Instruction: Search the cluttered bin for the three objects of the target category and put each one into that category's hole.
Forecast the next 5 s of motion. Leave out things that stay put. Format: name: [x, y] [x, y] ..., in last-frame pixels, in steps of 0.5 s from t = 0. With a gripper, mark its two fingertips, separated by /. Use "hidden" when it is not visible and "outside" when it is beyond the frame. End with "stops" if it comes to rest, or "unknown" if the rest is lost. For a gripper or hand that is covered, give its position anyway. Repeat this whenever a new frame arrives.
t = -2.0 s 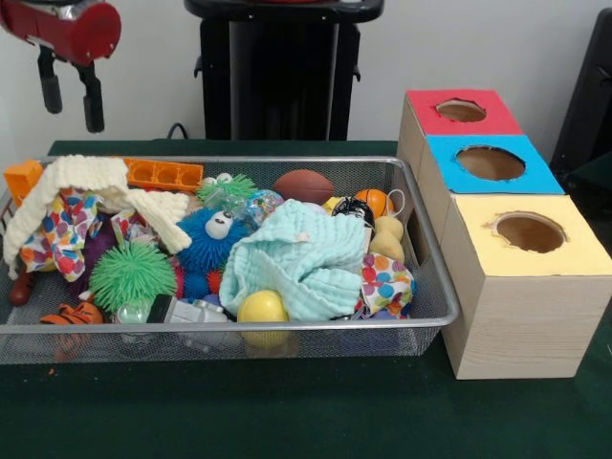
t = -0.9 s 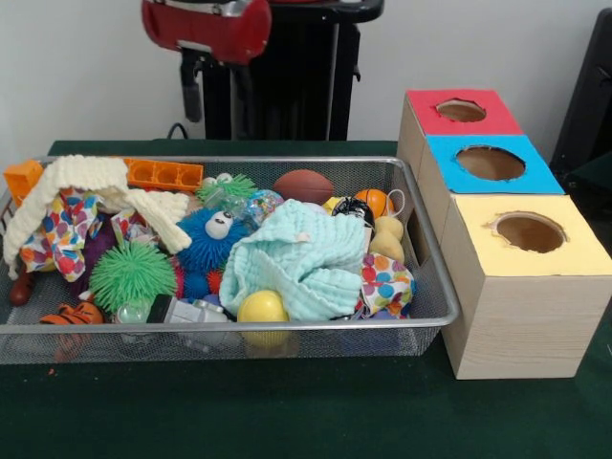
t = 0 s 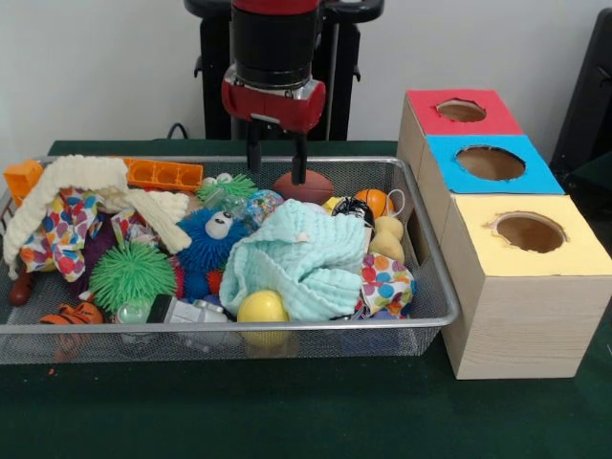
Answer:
green spiky ball with eyes: [227, 198] [227, 198] [226, 198] [228, 200] [229, 203] [230, 201] [230, 201] [225, 205] [217, 211] [210, 216] [206, 220]
blue spiky ball with eyes: [210, 241] [210, 241] [210, 241] [207, 241] [206, 243] [204, 244] [202, 246] [201, 251] stops
long orange building block: [156, 174] [156, 174] [156, 174] [156, 174] [156, 174] [154, 174] [147, 171] [143, 176] [140, 179] [136, 178] [134, 178]
clear plastic bottle: [232, 208] [232, 208] [232, 208] [230, 215] [229, 218] [225, 216] [215, 215] hidden hidden hidden hidden
cream knitted cloth: [94, 201] [94, 201] [94, 201] [92, 201] [91, 201] [91, 201] [90, 202] [84, 209] [79, 216] stops
gripper: [287, 182]/[255, 174] [264, 189]/[235, 180] [235, 192]/[209, 182] [234, 208]/[209, 198] [238, 215]/[212, 205] [234, 215]/[209, 204] [223, 211]/[198, 200] [208, 226]/[189, 217] [186, 237]/[186, 237] [168, 244]/[168, 244] [151, 210]/[144, 207]

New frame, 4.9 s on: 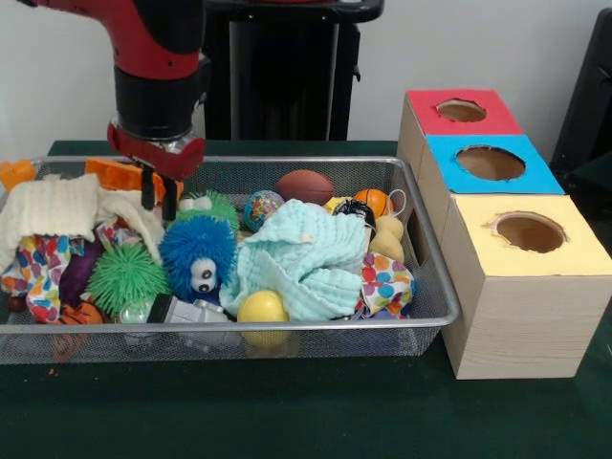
green spiky ball with eyes: [207, 219] [204, 223] [204, 223] [204, 223] [204, 223] [203, 223] [201, 223] [199, 223] [199, 223] [200, 208] [200, 171]
blue spiky ball with eyes: [199, 255] [203, 247] [204, 246] [204, 246] [204, 246] [204, 245] [205, 243] [208, 245] [207, 253] [203, 260] [198, 265]
gripper: [156, 220]/[153, 219] [139, 201]/[112, 188] [137, 199]/[110, 186] [175, 197]/[147, 184] [221, 190]/[193, 178] [221, 202]/[194, 190] [203, 212]/[179, 201] [192, 222]/[178, 215] [181, 223]/[181, 223] [182, 218]/[182, 218] [191, 166]/[191, 166]

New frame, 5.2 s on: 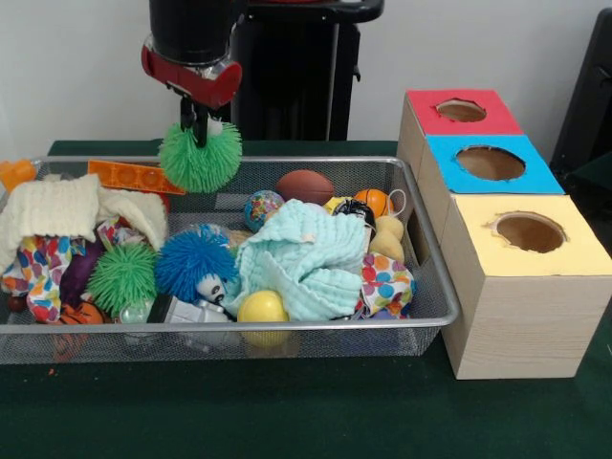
green spiky ball with eyes: [200, 156] [190, 148] [195, 149] [252, 168] [321, 207] [376, 248] [395, 253] stops
gripper: [189, 144]/[189, 144] [174, 129]/[174, 129] [182, 132]/[182, 132] [236, 149]/[236, 149] [318, 175]/[307, 171] [345, 187]/[307, 173] [295, 173]/[261, 158] [200, 150]/[173, 134] [155, 155]/[135, 139] [179, 174]/[158, 159] [191, 192]/[169, 177]

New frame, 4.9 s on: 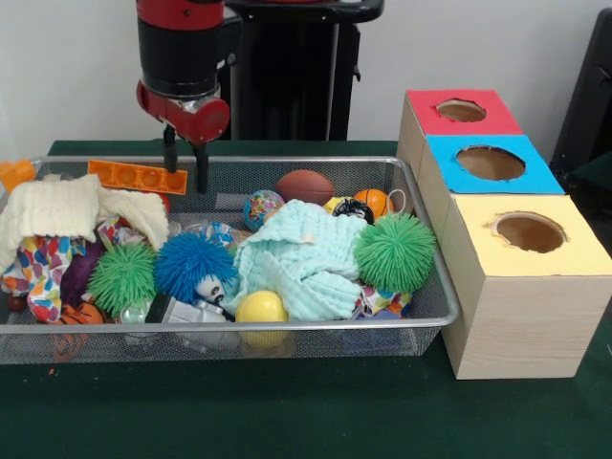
long orange building block: [137, 177] [137, 177] [150, 177] [168, 185] [178, 190] [184, 191] stops
gripper: [190, 187]/[168, 172] [188, 209]/[166, 195] [198, 217]/[176, 203] [222, 229]/[199, 216] [211, 237]/[187, 223] [190, 240]/[190, 240] [184, 245]/[184, 245] [184, 241]/[184, 241] [189, 185]/[189, 185] [189, 137]/[189, 137] [201, 144]/[178, 130]

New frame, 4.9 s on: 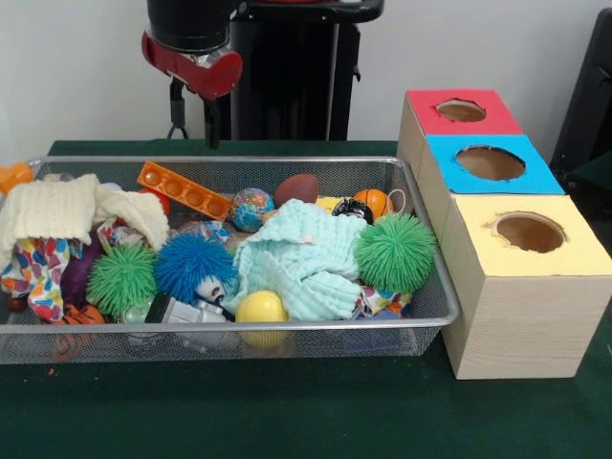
clear plastic bottle: [202, 234] [202, 234] [202, 234] [202, 234] [202, 234] [203, 235] [194, 230] [189, 228] [186, 227] [188, 221] [196, 223]
gripper: [197, 141]/[181, 131] [200, 155]/[175, 141] [203, 185]/[178, 172] [213, 210]/[189, 197] [238, 223]/[214, 210] [235, 240]/[212, 227] [223, 236]/[199, 223] [215, 232]/[192, 219] [202, 226]/[201, 226] [168, 225]/[168, 225] [164, 227]/[164, 227]

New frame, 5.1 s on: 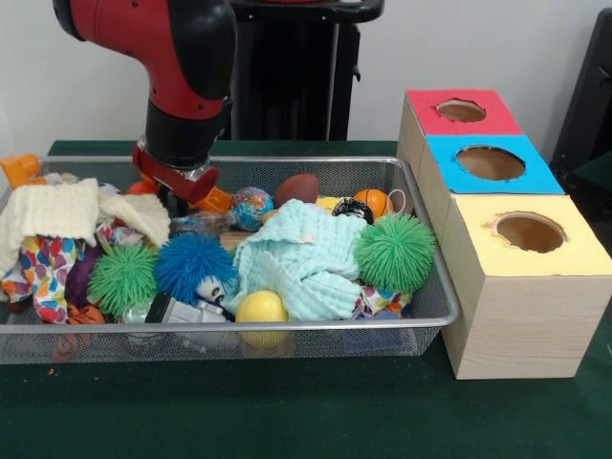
long orange building block: [186, 190] [183, 200] stops
clear plastic bottle: [198, 225] [208, 233] [212, 235] [212, 235] [212, 235] [212, 235] [212, 235] [212, 235] [212, 235] [202, 223] [187, 226]
gripper: [166, 229]/[160, 225] [168, 232]/[145, 217] [158, 215]/[134, 199] [150, 154]/[125, 137] [156, 132]/[131, 116] [180, 151]/[154, 136] [214, 175]/[187, 161] [234, 215]/[208, 202] [240, 236]/[216, 223] [227, 242]/[203, 229] [202, 248]/[179, 233]

